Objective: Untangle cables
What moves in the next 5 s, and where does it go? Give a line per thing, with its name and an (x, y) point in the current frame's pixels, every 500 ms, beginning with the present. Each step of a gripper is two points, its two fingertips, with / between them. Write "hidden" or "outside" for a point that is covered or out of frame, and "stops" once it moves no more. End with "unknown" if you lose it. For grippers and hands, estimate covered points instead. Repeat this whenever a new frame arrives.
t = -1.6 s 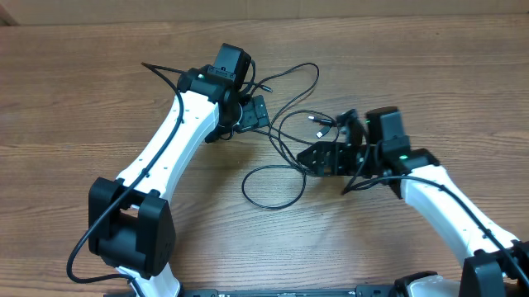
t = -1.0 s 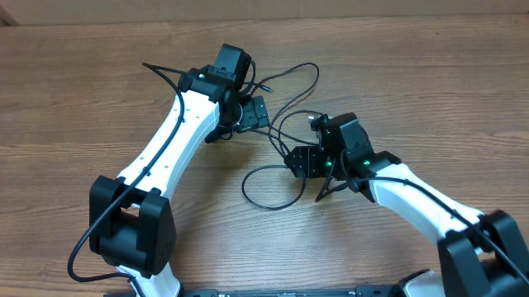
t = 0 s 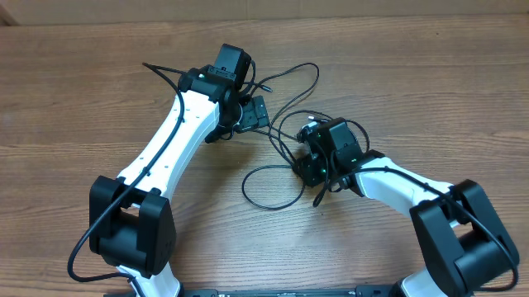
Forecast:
long black cable: (283, 161) (286, 149) (289, 137) (296, 122) (319, 93) (370, 77) (436, 103) (440, 117) (444, 130) (450, 143) (457, 154)
robot's left gripper: (223, 133)/(261, 122) (223, 133)/(261, 122) (223, 132)/(261, 120) (237, 130)/(275, 119) (221, 136)/(259, 125) (235, 120)/(270, 112) (259, 131)/(296, 131) stops
robot's right gripper: (297, 169)/(307, 163) (303, 162)/(303, 162) (290, 109)/(290, 109) (292, 91)/(292, 91) (345, 56)/(345, 56) outside outside outside outside outside outside

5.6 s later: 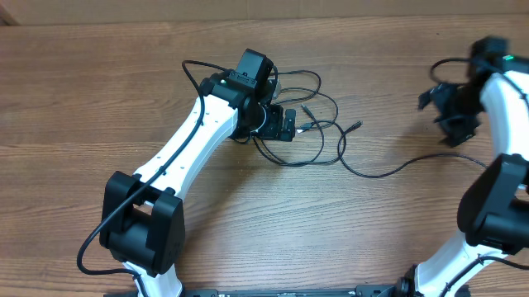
long black cable: (459, 157) (458, 156) (458, 155) (501, 135) (518, 128) (513, 139) (509, 145) (506, 150) (506, 150) (506, 150) (503, 168)
black cable with silver plug: (291, 132) (291, 132) (291, 132) (308, 139) stops
black cable with dark plug: (291, 116) (291, 116) (291, 116) (303, 120) stops
robot's right gripper: (419, 118)/(439, 145) (405, 162)/(414, 176) (425, 166)/(425, 166) outside outside outside (517, 85)/outside (488, 117)/(517, 148) (473, 158)/(504, 176) (482, 174)/(508, 189) (474, 190)/(483, 198)

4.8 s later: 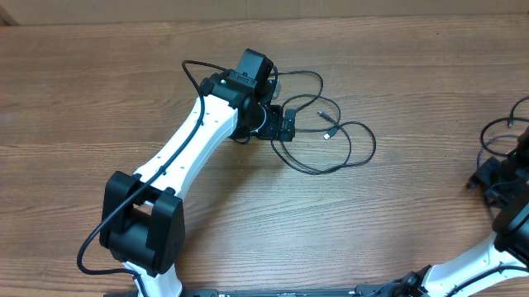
long black cable: (506, 150) (505, 179) (522, 144) (522, 116) (518, 136) (515, 157) (509, 162) stops
black cable with silver plug: (308, 139) (308, 139) (308, 139) (308, 139) (308, 139) (308, 139) (308, 139) (308, 139) (308, 138) (308, 121) (311, 85)
black cable with dark plug: (303, 120) (303, 120) (303, 120) (303, 120) (303, 120) (303, 120) (303, 120) (303, 120) (303, 120) (301, 111) (297, 95)
robot's left gripper: (256, 133)/(293, 133) (256, 132)/(293, 133) (256, 132)/(293, 133) (256, 132)/(293, 133) (256, 132)/(293, 133) (257, 130)/(294, 131) (212, 129)/(251, 130) (137, 114)/(187, 105) (139, 174)/(187, 165) (151, 185)/(195, 174) (159, 187)/(201, 176)
robot's right gripper: (474, 190)/(492, 204) (488, 180)/(488, 180) outside outside outside (377, 80)/(409, 99) (312, 118)/(345, 124) (283, 140)/(307, 135) (287, 155)/(301, 150) (303, 107)/(303, 107) outside

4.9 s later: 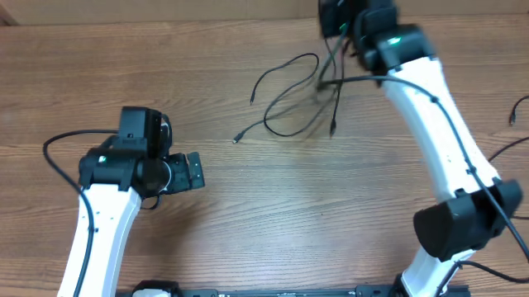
black cable with silver plug: (308, 89) (325, 70) (320, 83) (318, 89) stops
black cable with dark plug: (296, 96) (302, 93) (308, 96) stops
robot's left gripper: (157, 186)/(200, 175) (164, 175)/(204, 164) (145, 179)/(190, 167) (130, 206)/(178, 193) stops
robot's right gripper: outside outside outside outside (372, 50)/(390, 54) (347, 100)/(376, 112) (342, 110)/(369, 127) (327, 94)/(350, 107) (338, 90)/(357, 101) (340, 96)/(356, 105) (348, 101)/(348, 101)

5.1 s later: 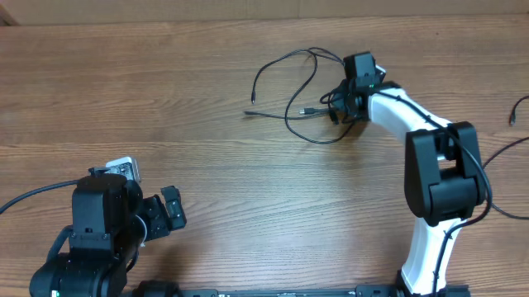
black cable with silver plug: (317, 85) (376, 29) (426, 40) (473, 53) (472, 84) stops
black cable with dark plug: (312, 97) (312, 97) (312, 97) (312, 97) (312, 97) (312, 97) (312, 97) (312, 97) (312, 97) (317, 101) (325, 104)
robot's right gripper: (350, 99)/(350, 99) outside outside (488, 44)/(491, 46) (448, 79)/(478, 101) (417, 83)/(444, 111) (315, 82)/(350, 88) (281, 92)/(317, 91) (288, 100)/(321, 100) (315, 100)/(350, 103) (328, 101)/(339, 103)

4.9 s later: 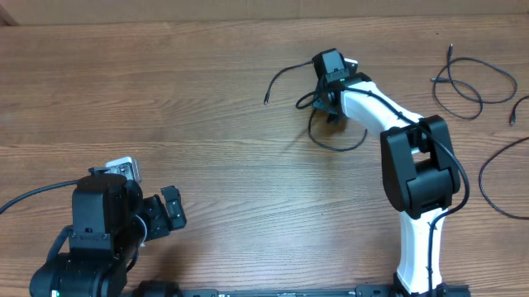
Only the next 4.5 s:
black cable with dark plug: (323, 106) (331, 98) (364, 69) (377, 62) stops
robot's right gripper: (326, 100)/(342, 104) (334, 91)/(334, 91) (383, 57)/(383, 57) (366, 45)/(389, 52) (380, 27)/(415, 38) (432, 39)/(476, 56) (410, 116)/(455, 124) (400, 195)/(446, 193) (394, 204)/(438, 205) (399, 196)/(444, 195)

